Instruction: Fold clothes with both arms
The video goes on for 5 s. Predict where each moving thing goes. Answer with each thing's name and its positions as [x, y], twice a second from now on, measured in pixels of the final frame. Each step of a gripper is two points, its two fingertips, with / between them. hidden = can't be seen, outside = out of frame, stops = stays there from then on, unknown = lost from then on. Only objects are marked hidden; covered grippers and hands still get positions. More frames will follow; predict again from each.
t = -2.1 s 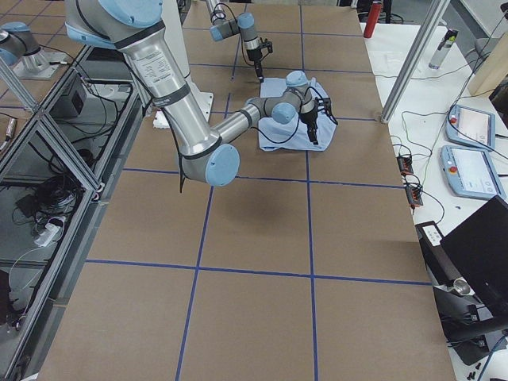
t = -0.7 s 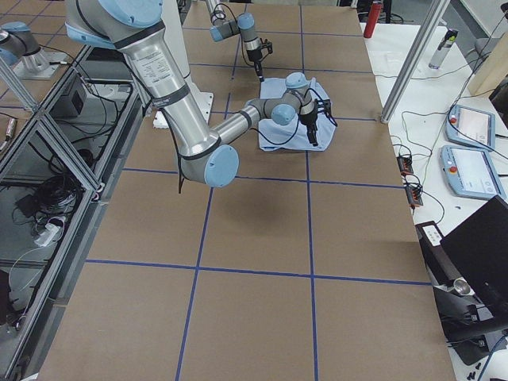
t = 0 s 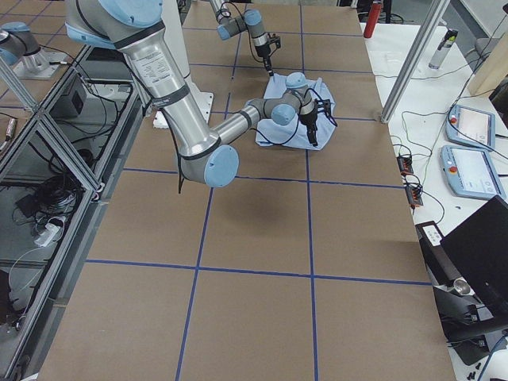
light blue shirt: [296, 112] [305, 105] [313, 101] [319, 98] [320, 98] [320, 98] [321, 98] [321, 98] [321, 98] [312, 104] [295, 115]
robot's left gripper: [272, 76]/[272, 76] [302, 69]/[302, 69] [332, 66]/[332, 66] [337, 62]/[337, 66] [332, 55]/[330, 64] stops
robot's right gripper: [315, 131]/[315, 145] [315, 132]/[315, 146] [315, 131]/[315, 145] [311, 125]/[311, 139] [309, 114]/[306, 127] [305, 124]/[303, 132] [303, 125]/[301, 131] [301, 125]/[300, 130] [301, 125]/[301, 125] [290, 126]/[290, 126] [257, 128]/[256, 129]

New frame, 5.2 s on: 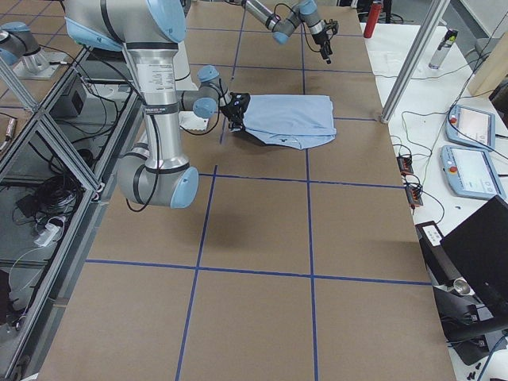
light blue shirt: [288, 120] [284, 120] [281, 121] [278, 121] [278, 121] [278, 121] [278, 121] [277, 122] stops
robot's right gripper: [245, 130]/[245, 130] [238, 127]/[237, 131] [230, 119]/[231, 133] [226, 124]/[229, 133] [226, 128]/[227, 131] [226, 127]/[227, 129] [230, 126]/[230, 127] [227, 138]/[227, 139] [220, 139]/[220, 139] [225, 130]/[224, 138] [239, 127]/[241, 139]

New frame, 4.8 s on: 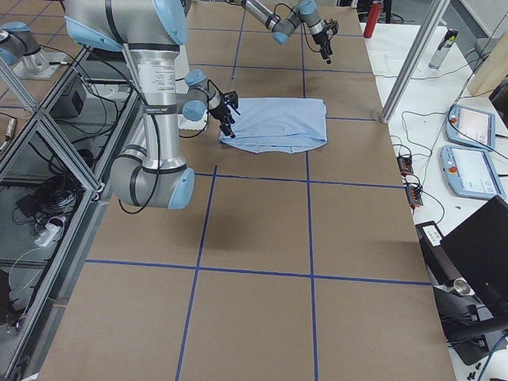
robot's right gripper: [234, 124]/[234, 137] [240, 129]/[243, 140] [237, 132]/[241, 142] [237, 134]/[241, 144] [236, 135]/[240, 144] [236, 140]/[240, 149] [239, 123]/[242, 133] [241, 129]/[243, 134] [242, 133]/[242, 135] [242, 133]/[242, 133] [241, 141]/[241, 141]

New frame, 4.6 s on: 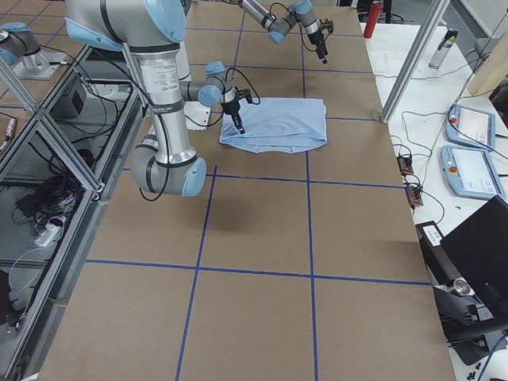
robot's left gripper: [326, 56]/[325, 64] [326, 56]/[325, 64] [326, 56]/[325, 63] [316, 58]/[315, 64] [278, 68]/[279, 70] [247, 83]/[250, 85] [232, 94]/[235, 97] [228, 97]/[230, 100] [227, 98]/[229, 101] stops
robot's right gripper: [243, 134]/[243, 134] [241, 142]/[241, 142] [242, 136]/[242, 141] [246, 118]/[246, 134] [249, 119]/[246, 136] [252, 118]/[248, 136] [252, 120]/[248, 137] [253, 122]/[248, 139] [253, 123]/[249, 140] stops

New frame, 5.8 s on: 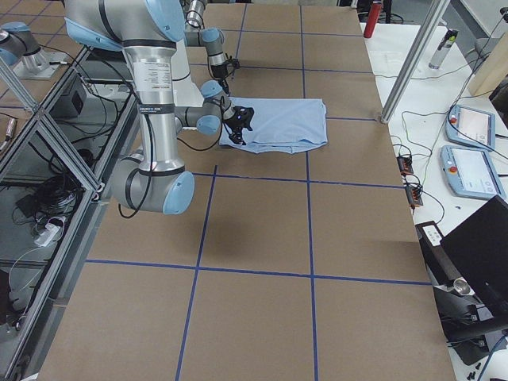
light blue shirt: [275, 125] [275, 125] [275, 125] [275, 124] [275, 123] [269, 118] [263, 112] [264, 111] [272, 114] [276, 116] [278, 117]
robot's left gripper: [227, 102]/[227, 102] [227, 102]/[227, 102] [227, 102]/[227, 102] [227, 102]/[227, 102] [227, 102]/[227, 102] [225, 91]/[226, 91] [219, 66]/[219, 66] [230, 62]/[230, 62] [256, 68]/[256, 68] [278, 74]/[278, 74] [291, 81]/[291, 82]
robot's right gripper: [251, 132]/[245, 144] [245, 136]/[239, 148] [241, 138]/[235, 149] [240, 139]/[235, 147] [238, 141]/[238, 142] [238, 130]/[238, 131] [232, 115]/[231, 116] [240, 108]/[240, 109] [263, 110]/[263, 111] [278, 118]/[278, 118] [286, 126]/[286, 127]

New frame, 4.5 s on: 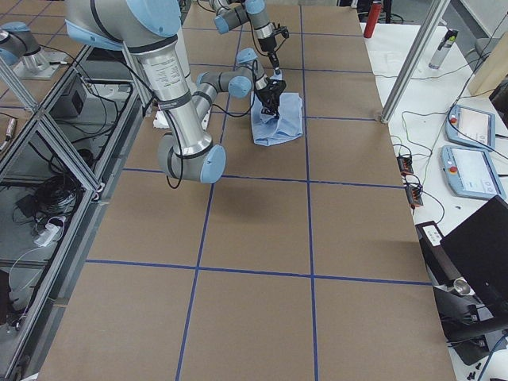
light blue shirt: [276, 116] [278, 117] [281, 119] [282, 120] [283, 121] [283, 121] [283, 121] [285, 121] [288, 123] [292, 125] [292, 125]
robot's left gripper: [278, 74]/[278, 74] [291, 82]/[291, 82] [295, 89]/[295, 90] [296, 91]/[297, 91] [296, 80]/[297, 86] [295, 75]/[296, 83] stops
robot's right gripper: [278, 118]/[278, 119] [286, 126]/[286, 127] [287, 130]/[287, 130] [292, 131]/[290, 133] [290, 111]/[286, 123] [276, 107]/[274, 119] [279, 110]/[277, 121] [295, 121]/[297, 129] [323, 126]/[327, 134] [323, 115]/[328, 126] [321, 113]/[325, 125]

